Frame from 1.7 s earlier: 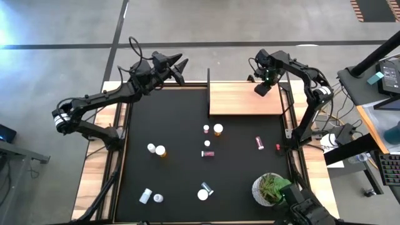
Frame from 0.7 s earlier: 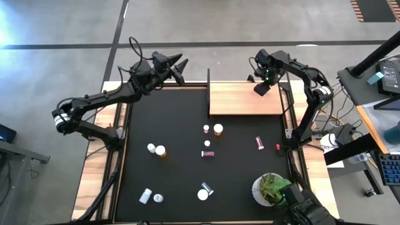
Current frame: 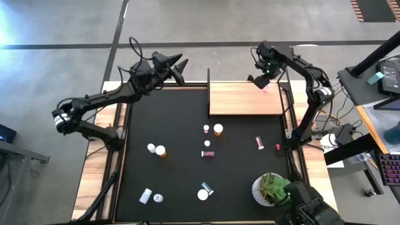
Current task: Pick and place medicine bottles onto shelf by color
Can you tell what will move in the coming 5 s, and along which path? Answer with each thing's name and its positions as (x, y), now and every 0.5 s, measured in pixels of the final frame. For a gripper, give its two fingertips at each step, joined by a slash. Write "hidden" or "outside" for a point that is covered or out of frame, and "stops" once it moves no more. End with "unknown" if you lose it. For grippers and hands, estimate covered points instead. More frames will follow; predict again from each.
robot's left gripper: (183, 56)/(187, 60) (183, 56)/(187, 60) (183, 58)/(188, 62) (186, 67)/(190, 72) (185, 70)/(188, 74) (183, 71)/(185, 75) stops
robot's right gripper: (265, 83)/(270, 79) (264, 81)/(269, 77) (248, 94)/(254, 89) (239, 109)/(245, 103) (227, 125)/(230, 117) (221, 133)/(223, 124) (220, 134)/(223, 124) (219, 136)/(223, 125) (218, 135)/(219, 123) stops

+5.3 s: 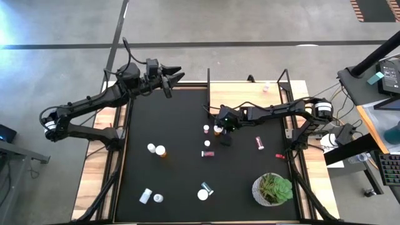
amber pill bottle with white cap: (218, 130) (221, 129) (226, 124) (241, 102) hidden hidden hidden hidden hidden hidden hidden
robot's right gripper: (216, 135)/(218, 124) (216, 133)/(218, 126) (223, 128)/(225, 120) (237, 101)/(244, 97) (246, 91)/(254, 89) (249, 89)/(256, 87) (249, 88)/(257, 86) stops

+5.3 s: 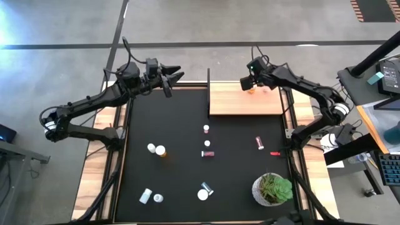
white medicine bottle: (151, 148) (151, 148) (151, 148) hidden hidden (151, 148) (152, 148) (157, 147) (161, 146) (166, 146) (185, 132)
robot's left gripper: (181, 68)/(184, 73) (187, 104)/(188, 108) (170, 146)/(173, 149) (149, 145)/(155, 148) (145, 143)/(149, 148) (148, 143)/(148, 150) (149, 145)/(150, 151) (150, 145)/(151, 150) (149, 145)/(151, 149) (162, 140)/(165, 145) (196, 132)/(197, 138)
robot's right gripper: (250, 81)/(260, 78) (245, 81)/(255, 78) (234, 102)/(242, 95) stops

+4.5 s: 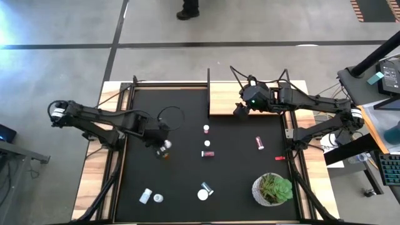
white medicine bottle: (166, 146) (185, 132) (204, 119) (217, 113) (219, 117) (219, 130) (217, 132) (215, 134) stops
robot's left gripper: (162, 140)/(165, 145) (196, 132)/(197, 138) (208, 115)/(210, 120) (210, 101)/(212, 106) (215, 114)/(217, 119) (216, 127)/(218, 132) (214, 130)/(216, 134) (209, 134)/(210, 138) (210, 133)/(212, 139) (211, 129)/(214, 136) (195, 118)/(198, 125)
robot's right gripper: (236, 103)/(243, 96) (236, 103)/(243, 96) (246, 105)/(253, 98) (246, 102)/(254, 96) (243, 101)/(251, 95) (243, 102)/(250, 95) (243, 102)/(250, 95) (243, 102)/(250, 94) (243, 102)/(250, 94) (243, 102)/(250, 94) (230, 110)/(236, 102)

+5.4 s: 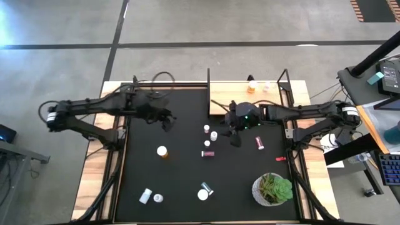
robot's left gripper: (170, 113)/(175, 118) (170, 108)/(174, 112) (167, 107)/(171, 111) (167, 106)/(171, 110) (168, 105)/(172, 108) (166, 101)/(170, 105) (162, 100)/(166, 104) stops
robot's right gripper: (219, 133)/(219, 123) (214, 136)/(215, 127) (212, 138)/(213, 129) (212, 137)/(213, 132) (219, 119)/(221, 114) (227, 91)/(231, 89) (231, 88)/(236, 87) (234, 88)/(239, 87) (236, 86)/(241, 85) stops

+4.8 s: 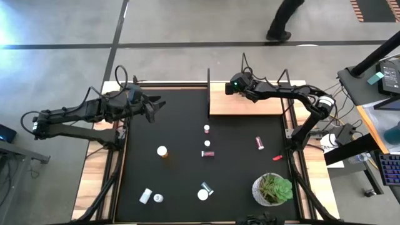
small vial with white cap: (207, 144) (207, 144) (207, 144) (207, 144) (207, 144) (207, 144) (207, 144) (207, 144) (209, 143) (221, 123) (229, 101)
robot's left gripper: (161, 97)/(165, 102) (161, 97)/(165, 102) (161, 98)/(166, 102) (162, 99)/(167, 103) (164, 103)/(167, 108) (163, 104)/(166, 110) (164, 105)/(167, 110) stops
robot's right gripper: (236, 85)/(242, 84) (237, 80)/(244, 79) (225, 106)/(229, 101) (219, 133)/(222, 126) (210, 145)/(212, 138) (206, 148)/(207, 139) (204, 148)/(206, 140) (204, 147)/(205, 140) (205, 145)/(206, 141) (220, 124)/(223, 120) (225, 96)/(229, 95)

